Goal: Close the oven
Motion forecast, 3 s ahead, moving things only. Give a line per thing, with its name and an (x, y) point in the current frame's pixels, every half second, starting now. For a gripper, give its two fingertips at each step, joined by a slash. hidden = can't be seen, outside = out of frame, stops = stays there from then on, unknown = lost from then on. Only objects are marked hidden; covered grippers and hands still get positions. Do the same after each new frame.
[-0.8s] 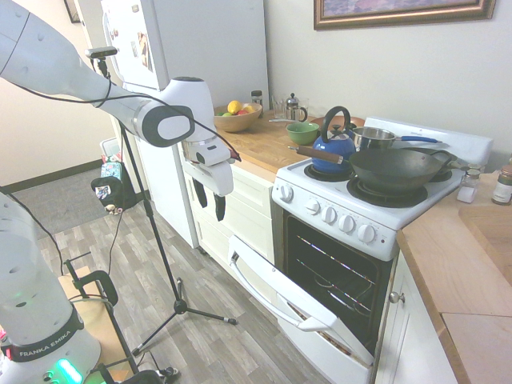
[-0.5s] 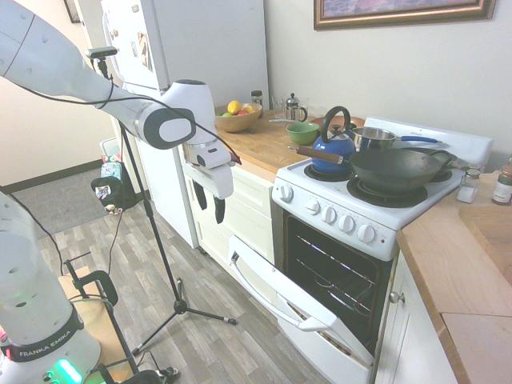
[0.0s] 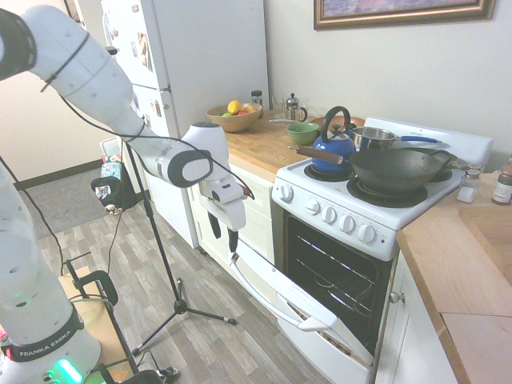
white oven door: (301, 302) (301, 302) (303, 301) (306, 299) (314, 292) (319, 289) (322, 287)
gripper: (233, 248)/(220, 235) (236, 276)/(222, 263) (238, 277)/(225, 264) (267, 276)/(253, 263) (271, 261)/(257, 251) (279, 245)/(266, 235) (270, 231)/(256, 222)

